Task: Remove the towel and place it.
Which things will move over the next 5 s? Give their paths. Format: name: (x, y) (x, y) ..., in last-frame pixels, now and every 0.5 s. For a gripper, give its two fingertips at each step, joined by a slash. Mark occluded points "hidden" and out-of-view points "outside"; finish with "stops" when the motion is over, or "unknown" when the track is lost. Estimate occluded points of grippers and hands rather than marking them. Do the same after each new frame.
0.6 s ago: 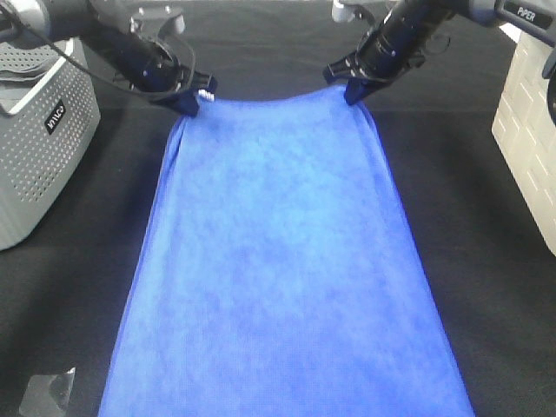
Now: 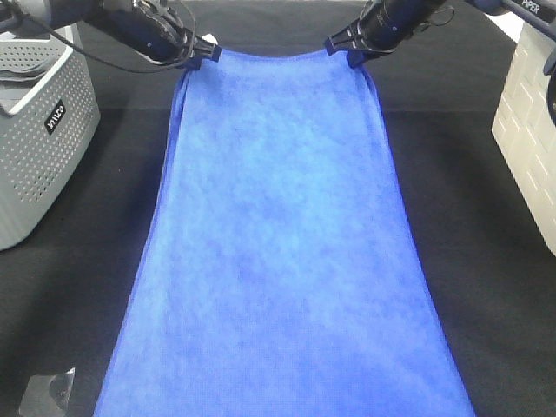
blue towel: (279, 262) (277, 261) (275, 263) (275, 273) (275, 280) stops
left gripper: (191, 69)/(197, 66) (192, 74)/(198, 72) (192, 84)/(198, 81) (192, 98)/(198, 95) (193, 107)/(201, 104) (187, 109)/(205, 107) (150, 83)/(196, 85) outside outside outside outside
right gripper: (348, 63)/(354, 66) (346, 68)/(352, 71) (343, 79)/(348, 81) (335, 95)/(341, 97) (329, 100)/(337, 102) (328, 95)/(346, 93) (341, 67)/(376, 61) outside outside outside outside

